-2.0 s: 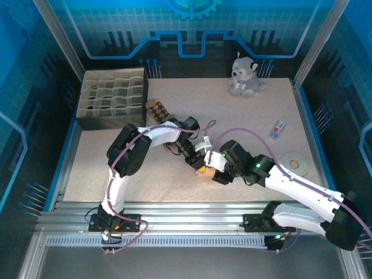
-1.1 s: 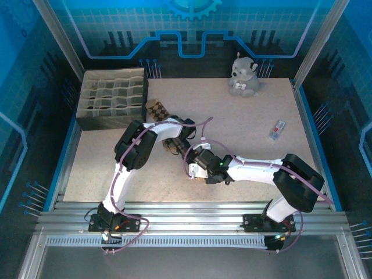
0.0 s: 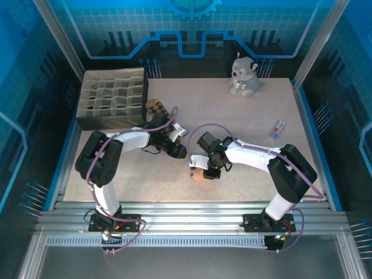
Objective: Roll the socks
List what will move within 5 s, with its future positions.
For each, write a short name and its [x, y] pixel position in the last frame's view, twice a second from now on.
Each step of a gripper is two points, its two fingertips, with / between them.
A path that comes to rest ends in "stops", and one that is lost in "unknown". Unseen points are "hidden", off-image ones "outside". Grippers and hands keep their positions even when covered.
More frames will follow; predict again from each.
peach and maroon socks: [202, 172] [202, 172] [202, 172] [203, 172] [204, 171] [206, 167] [207, 165] [206, 165] [205, 166] [204, 165] [200, 163]
robot's left gripper: [185, 153]/[189, 156] [187, 159]/[189, 169] [195, 169]/[195, 182] [198, 168]/[198, 181] [199, 173]/[199, 173] [198, 170]/[198, 170] [199, 166]/[200, 166] [200, 167]/[201, 167] [202, 167]/[202, 167] [201, 166]/[202, 166] [199, 166]/[200, 167]
robot's right gripper: [207, 176]/[208, 174] [209, 175]/[209, 174] [209, 177]/[209, 175] [209, 177]/[210, 176] [210, 177]/[211, 176] [211, 158]/[217, 152] [217, 158]/[227, 160] [206, 161]/[215, 167] [206, 159]/[214, 166] [202, 157]/[211, 165] [200, 159]/[203, 161]

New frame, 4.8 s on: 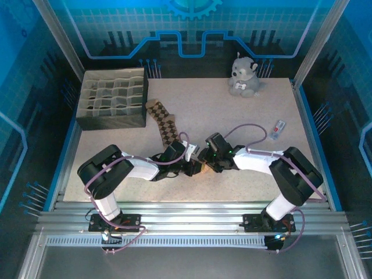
peach and maroon socks: [203, 165] [196, 160] [192, 144] [185, 119] [177, 115] [179, 116] [189, 110] [225, 113] [260, 115] [264, 117] [260, 118]
brown argyle socks: [166, 124] [166, 124] [166, 124] [166, 124] [166, 124] [166, 124] [166, 124] [166, 124] [166, 124] [170, 123] [175, 122]
gray divided organizer box: [113, 99] [113, 99] [113, 99] [113, 99] [113, 99] [112, 100] [105, 94] [155, 108] [205, 123] [222, 128] [232, 131]
robot's left gripper: [201, 167]/[202, 167] [190, 165]/[200, 173] [169, 144]/[186, 154] [138, 105]/[156, 105] [135, 108]/[148, 108] [140, 114]/[142, 114] [134, 106]/[134, 106] [169, 102]/[169, 102] [203, 148]/[203, 148] [203, 161]/[203, 161] [203, 157]/[203, 157]
robot's right gripper: [202, 159]/[210, 165] [195, 156]/[197, 158] [196, 146]/[199, 146] [187, 120]/[190, 118] [178, 115]/[181, 114] [180, 117]/[183, 116] [190, 111]/[193, 110] [229, 102]/[233, 101] [266, 114]/[270, 114] [256, 120]/[259, 120] [253, 118]/[256, 118]

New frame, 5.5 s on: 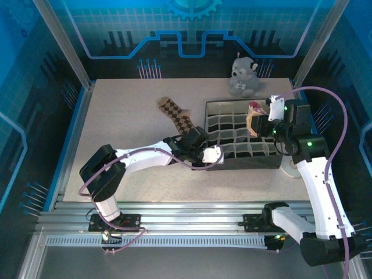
peach and maroon socks: [256, 119] [245, 119] [227, 117] [208, 116] [201, 111] [198, 110] [198, 110] [200, 113] [202, 116] [205, 118] [208, 116]
brown argyle socks: [181, 121] [167, 119] stops
gray divided organizer box: [242, 134] [215, 125] [219, 128] [219, 128] [219, 128] [217, 128] [215, 131] [217, 130] [218, 129] [220, 128] [223, 126]
robot's left gripper: [212, 162]/[212, 162] [193, 158]/[193, 158] [195, 151]/[195, 164] [189, 134]/[196, 150] [174, 118]/[185, 121] [176, 124]/[183, 125] [180, 125]/[180, 125] [180, 125]/[180, 125] [180, 124]/[180, 124] [185, 122]/[187, 122] [168, 107]/[178, 110]
robot's right gripper: [253, 119]/[257, 119] [244, 120]/[247, 119] [225, 117]/[228, 117] [207, 117]/[210, 115] [200, 112]/[203, 111] [197, 111]/[200, 110] [198, 111]/[200, 110] [198, 117]/[201, 116] [195, 114]/[206, 108] [204, 103]/[215, 99] [182, 118]/[191, 112]

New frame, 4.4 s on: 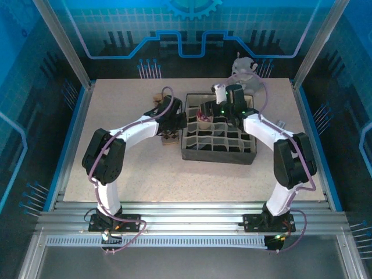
peach and maroon socks: [204, 118] [207, 116] [211, 115] [214, 113] stops
brown argyle socks: [167, 119] [167, 119] [167, 119] [167, 119] [167, 119] [168, 120] [169, 127] [171, 136] [172, 144] [173, 145] [177, 149]
gray divided organizer box: [219, 128] [223, 127] [226, 125] [230, 123] stops
robot's left gripper: [184, 123]/[184, 123] [177, 110]/[187, 112] [145, 132]/[154, 138] [156, 135]/[161, 144] [166, 143]/[167, 150] [165, 143]/[165, 146] [165, 154]/[165, 154] [166, 164]/[166, 164] [166, 165]/[166, 165] [166, 164]/[166, 167] [172, 149]/[178, 156]
robot's right gripper: [202, 106]/[214, 102] [190, 111]/[201, 105] [156, 149]/[160, 145] [176, 146]/[180, 143] [178, 148]/[182, 145] [175, 149]/[178, 145] [179, 162]/[182, 156] [176, 169]/[179, 157] [175, 170]/[178, 157] [175, 165]/[175, 165] [186, 167]/[186, 167]

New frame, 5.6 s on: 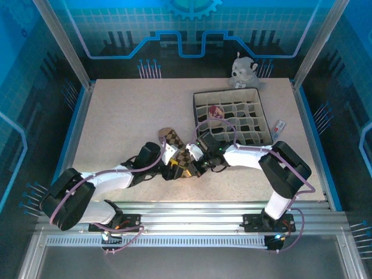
brown argyle socks: [179, 152] [180, 152] [181, 151] [183, 151] [184, 150] [184, 150] [183, 156] [187, 159] stops
robot's left gripper: [177, 164]/[184, 169] [180, 168]/[183, 170] [182, 168]/[183, 168] [184, 167]/[184, 167] [186, 167]/[186, 168] [187, 168]/[187, 168] [180, 172]/[183, 174] [172, 170]/[176, 176] [182, 174]/[185, 182] [192, 180]/[192, 180] [191, 180]/[192, 180]
robot's right gripper: [189, 172]/[189, 172] [189, 173]/[189, 173] [186, 168]/[190, 166] [194, 178]/[197, 168] [195, 179]/[194, 169] [197, 173]/[195, 166] [192, 175]/[192, 174] [198, 182]/[198, 181] [198, 181]/[198, 181] [198, 182]/[198, 182] [198, 170]/[200, 164]

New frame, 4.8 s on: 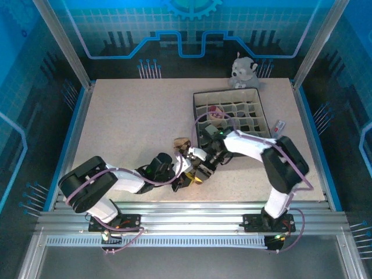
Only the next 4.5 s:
brown argyle socks: [188, 160] [188, 159] [187, 156] [187, 156] [183, 158] [183, 161] [186, 165] [188, 167] stops
robot's left gripper: [193, 179]/[193, 179] [192, 176]/[192, 176] [190, 173]/[190, 173] [189, 174]/[189, 174] [182, 175]/[185, 176] [173, 168]/[177, 173] [180, 176]/[182, 186] [185, 178]/[187, 187] [189, 183]/[189, 183] [189, 182]/[189, 183]
robot's right gripper: [197, 179]/[199, 175] [203, 180]/[205, 172] [200, 178]/[200, 168] [195, 179]/[194, 169] [191, 175]/[191, 175] [192, 180]/[192, 179] [195, 183]/[195, 183] [194, 184]/[194, 184] [196, 186]/[198, 183] [200, 172]/[204, 164]

